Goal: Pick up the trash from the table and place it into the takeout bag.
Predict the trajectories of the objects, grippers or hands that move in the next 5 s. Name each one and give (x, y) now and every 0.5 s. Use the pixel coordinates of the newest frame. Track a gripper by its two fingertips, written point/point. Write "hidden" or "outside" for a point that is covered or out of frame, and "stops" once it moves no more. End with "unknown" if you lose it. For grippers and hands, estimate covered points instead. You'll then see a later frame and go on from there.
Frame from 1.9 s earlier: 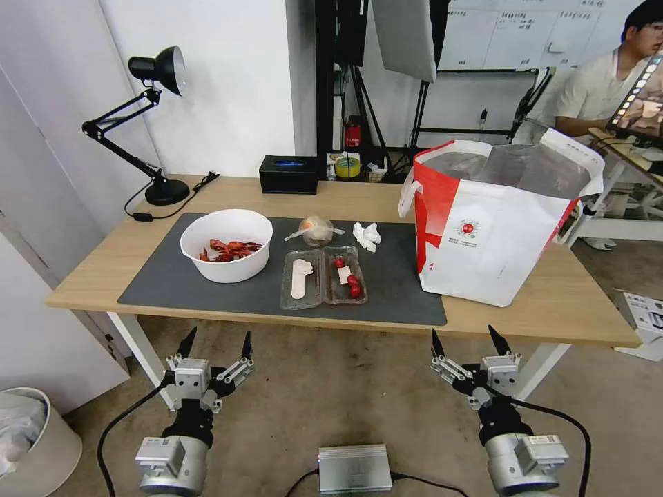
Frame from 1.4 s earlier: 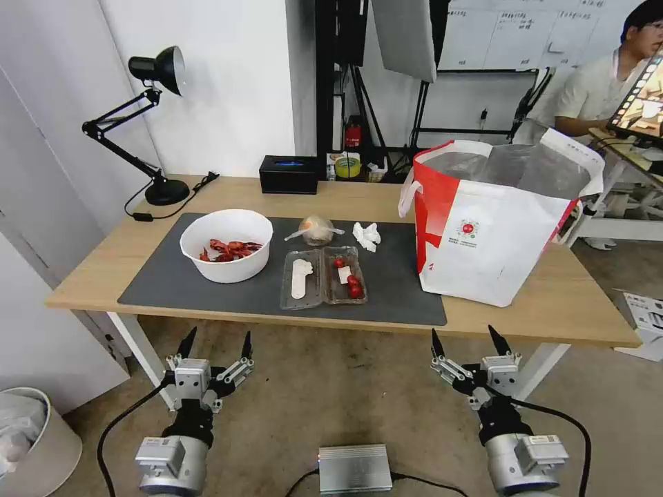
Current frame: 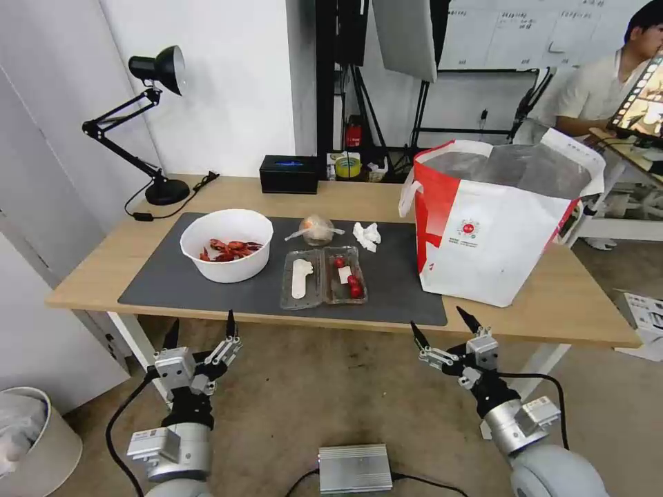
robot's left gripper: (176, 324)/(232, 312) (182, 328)/(237, 317) (180, 329)/(236, 318) (185, 330)/(239, 318) (203, 334)/(252, 319) (232, 339)/(270, 317) (273, 338)/(300, 310) (289, 334)/(310, 303) (303, 332)/(324, 302) (312, 326)/(333, 297) (315, 317)/(334, 287)
robot's right gripper: (459, 309)/(413, 324) (455, 313)/(410, 328) (454, 315)/(409, 329) (451, 317)/(406, 331) (450, 321)/(405, 335) (449, 323)/(404, 337) (451, 323)/(406, 337) (453, 325)/(407, 338) (456, 326)/(411, 339) (460, 328)/(414, 340) (461, 331)/(415, 343)

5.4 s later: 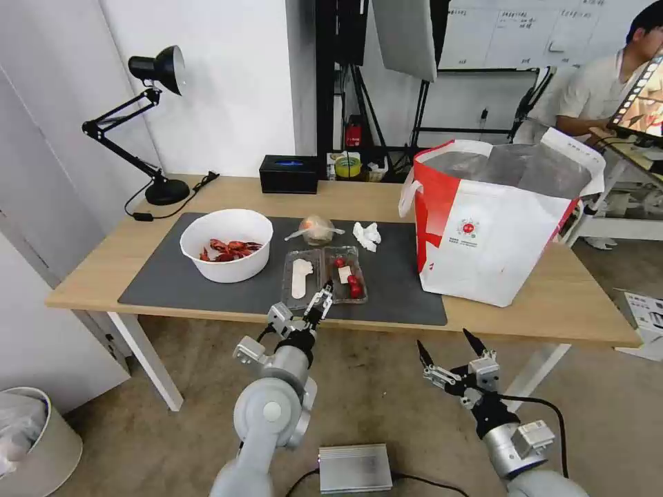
clear plastic clamshell container: (324, 277) (324, 277) (324, 277) (324, 277) (324, 277) (326, 276) (328, 274) (330, 272) (335, 272) (341, 273) (344, 273)
robot's left gripper: (313, 312)/(332, 282) (313, 313)/(332, 283) (311, 313)/(330, 283) (306, 309)/(323, 279) (301, 310)/(318, 279) (298, 308)/(315, 276) (298, 300)/(313, 268) (301, 290)/(316, 258) (310, 284)/(327, 252) (325, 281)/(343, 250) (330, 273)/(355, 249)
robot's right gripper: (465, 332)/(419, 343) (463, 333)/(418, 344) (463, 335)/(418, 346) (458, 339)/(414, 350) (454, 342)/(410, 352) (452, 344)/(408, 355) (451, 345)/(407, 356) (452, 345)/(408, 356) (453, 345)/(409, 355) (458, 344)/(414, 353) (467, 334)/(421, 343)

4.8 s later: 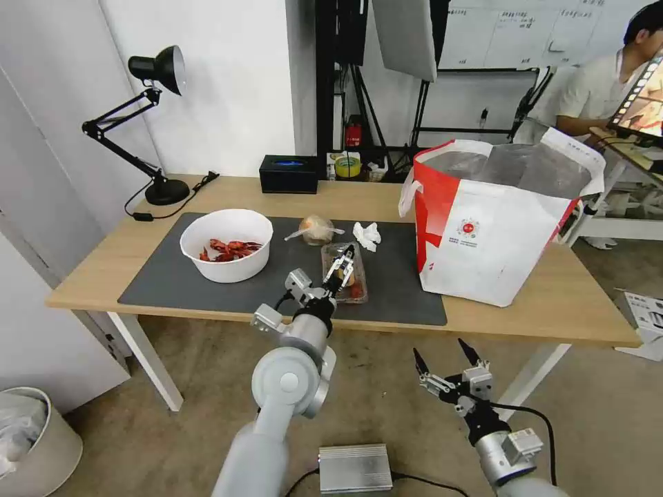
robot's left gripper: (333, 276)/(353, 246) (312, 263)/(337, 260) (325, 263)/(329, 264) (339, 265)/(339, 265) stops
robot's right gripper: (460, 342)/(416, 351) (482, 317)/(434, 326) (487, 308)/(439, 313) (486, 306)/(441, 308) (475, 297)/(439, 286) (458, 281)/(433, 262) (435, 278)/(415, 254) (408, 270)/(387, 246) (390, 268)/(368, 245) (374, 266)/(350, 242) (363, 269)/(339, 246)

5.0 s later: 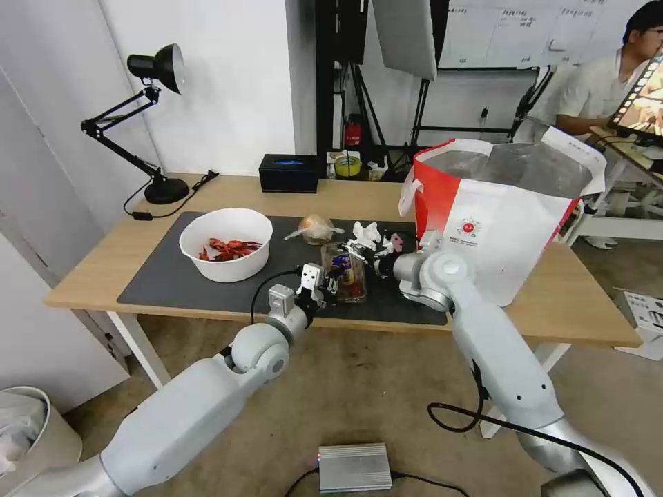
clear plastic clamshell container: (344, 273) (344, 273) (343, 274) (341, 274) (338, 275) (339, 275) (339, 276) (347, 254) (359, 216) (382, 174) (441, 118)
robot's left gripper: (343, 268)/(343, 268) (341, 270)/(341, 270) (342, 270)/(342, 270) (341, 271)/(341, 271) (343, 270)/(344, 270) (342, 267)/(342, 267) (329, 267)/(329, 268) (287, 266)/(297, 267) (266, 275)/(298, 279) (237, 285)/(279, 286) (231, 283)/(274, 284)
robot's right gripper: (363, 269)/(339, 246) (356, 271)/(331, 250) (353, 272)/(328, 251) (349, 270)/(324, 249) (346, 267)/(333, 257) (345, 265)/(345, 264) (346, 266)/(346, 266) (344, 256)/(344, 256) (353, 226)/(353, 226) (376, 151)/(376, 151) (443, 98)/(443, 97)

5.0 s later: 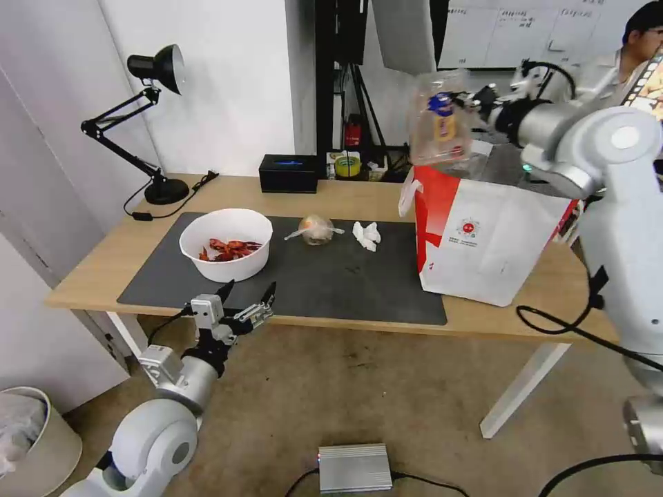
clear plastic clamshell container: (441, 118) (498, 117) (512, 139) (511, 151) (512, 157) (513, 166) hidden hidden hidden hidden hidden
robot's left gripper: (231, 283)/(274, 284) (235, 282)/(279, 284) (238, 283)/(281, 285) (238, 283)/(281, 284) (238, 283)/(281, 285) (239, 285)/(282, 286) (237, 283)/(281, 285) (228, 280)/(273, 281) (217, 277)/(264, 283) (205, 286)/(255, 295) (201, 304)/(251, 312)
robot's right gripper: (443, 98)/(443, 97) (513, 95)/(513, 94) (529, 118)/(529, 118) (528, 129)/(528, 129) (529, 136)/(529, 136) (530, 144)/(530, 143) (539, 148)/(523, 133) (529, 136)/(501, 110) (477, 186)/(433, 192) (462, 240)/(416, 253) (465, 291)/(420, 302)

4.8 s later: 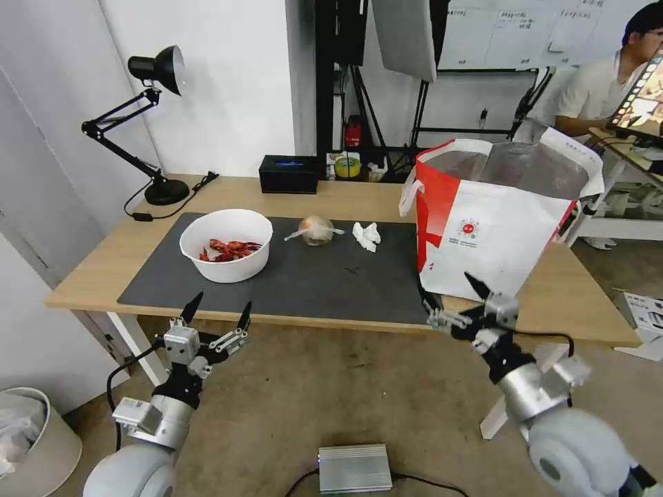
robot's left gripper: (200, 295)/(250, 303) (199, 312)/(250, 320) (200, 318)/(251, 325) (200, 319)/(251, 327) (214, 311)/(262, 320) (211, 316)/(258, 324) (202, 317)/(249, 323) (204, 318)/(251, 324) (207, 317)/(253, 323) (209, 318)/(255, 325) (211, 320)/(257, 326)
robot's right gripper: (465, 271)/(419, 283) (461, 303)/(416, 315) (450, 311)/(406, 324) (445, 313)/(400, 326) (428, 273)/(387, 283) (397, 238)/(359, 247) (385, 228)/(348, 235) (383, 229)/(348, 234) (381, 230)/(347, 232) (379, 236)/(346, 235) (380, 238)/(356, 237)

